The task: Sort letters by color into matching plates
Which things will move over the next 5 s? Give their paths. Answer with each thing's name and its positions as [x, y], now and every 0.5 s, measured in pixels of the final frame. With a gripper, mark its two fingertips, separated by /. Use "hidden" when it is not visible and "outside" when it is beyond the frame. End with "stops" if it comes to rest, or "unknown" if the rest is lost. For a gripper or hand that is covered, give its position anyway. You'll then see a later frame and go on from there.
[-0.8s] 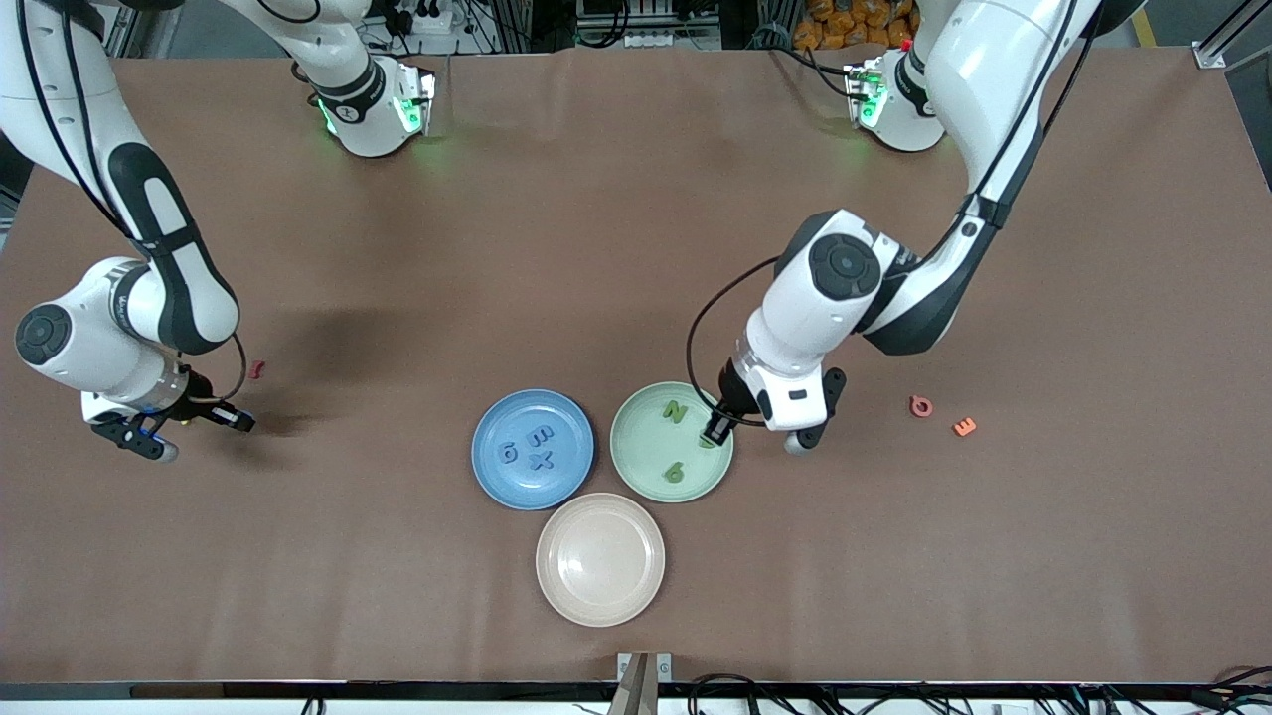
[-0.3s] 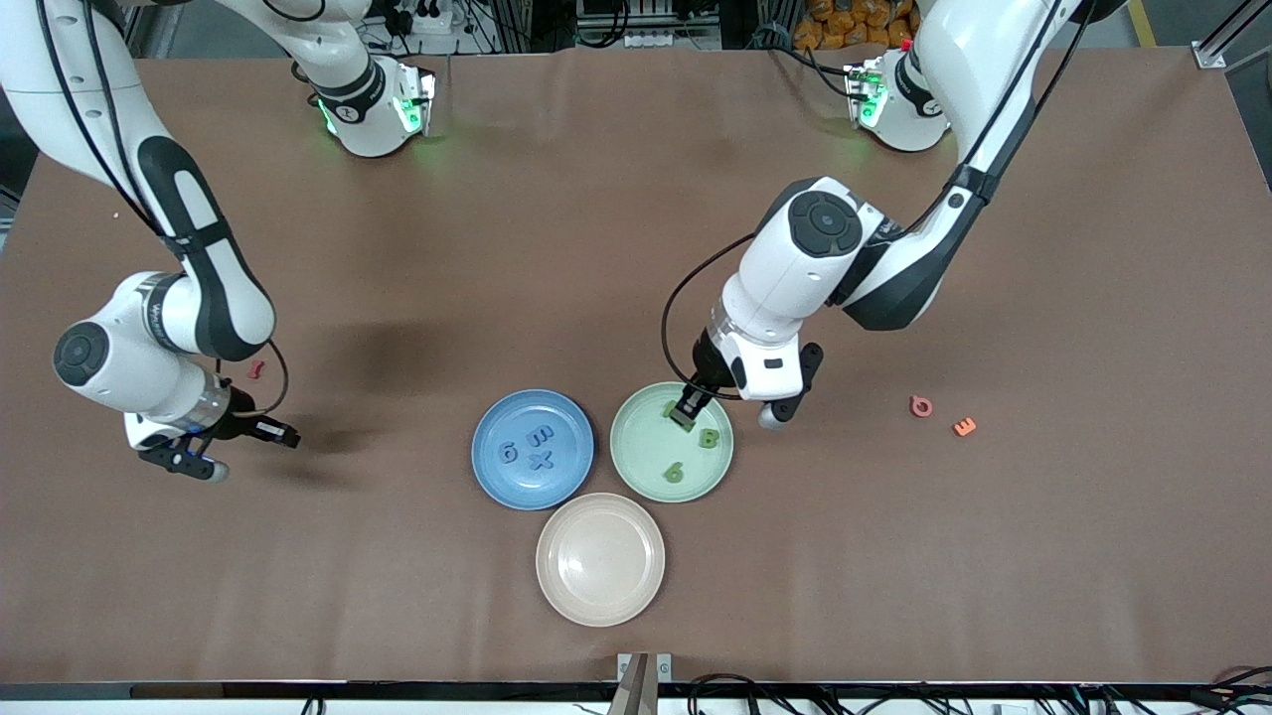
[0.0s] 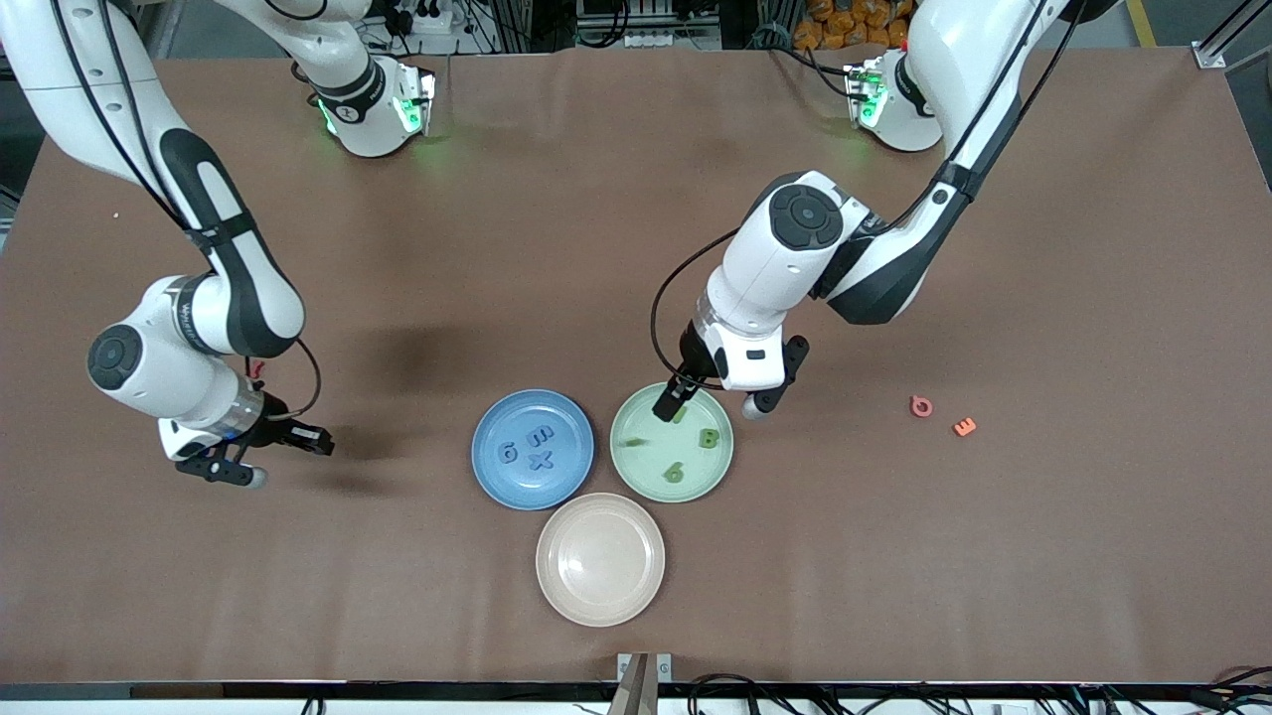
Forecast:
robot's left gripper: [662, 414]/[686, 380] [711, 452]/[738, 405] [768, 462]/[801, 418] [822, 456]/[866, 418] [864, 424]/[921, 398] [888, 402]/[943, 370] [903, 367]/[953, 329] [908, 336]/[958, 298] [909, 339]/[967, 311] [916, 342]/[978, 319] [915, 342]/[977, 319]
robot's right gripper: [312, 445]/[329, 449] [371, 452]/[389, 452] [446, 442]/[465, 438] [503, 440]/[522, 435] [488, 446]/[531, 437] [416, 474]/[469, 464] [307, 495]/[362, 486] [232, 494]/[289, 490] [152, 451]/[215, 446] [72, 353]/[142, 347] [5, 272]/[81, 268]

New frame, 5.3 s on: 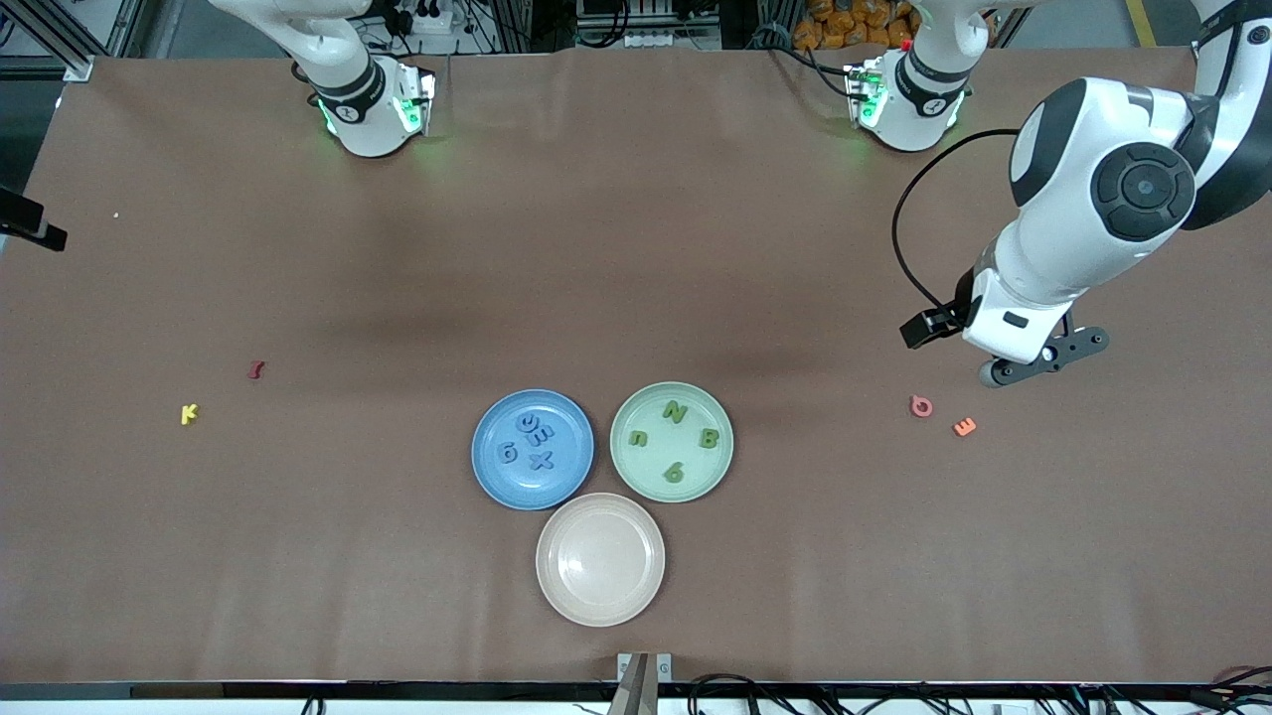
robot's left gripper: [915, 342]/[977, 319] [916, 343]/[978, 320] [938, 354]/[1001, 330] [933, 355]/[997, 331] [946, 358]/[1009, 332] [928, 322]/[991, 298] [944, 318]/[1016, 304] [966, 314]/[1043, 310] [981, 300]/[1060, 304] [998, 292]/[1081, 295] [1000, 291]/[1083, 295]
robot's right gripper: outside/[63, 243] outside/[77, 259] [15, 273]/[95, 271] [13, 272]/[93, 270] [17, 272]/[98, 269] stops

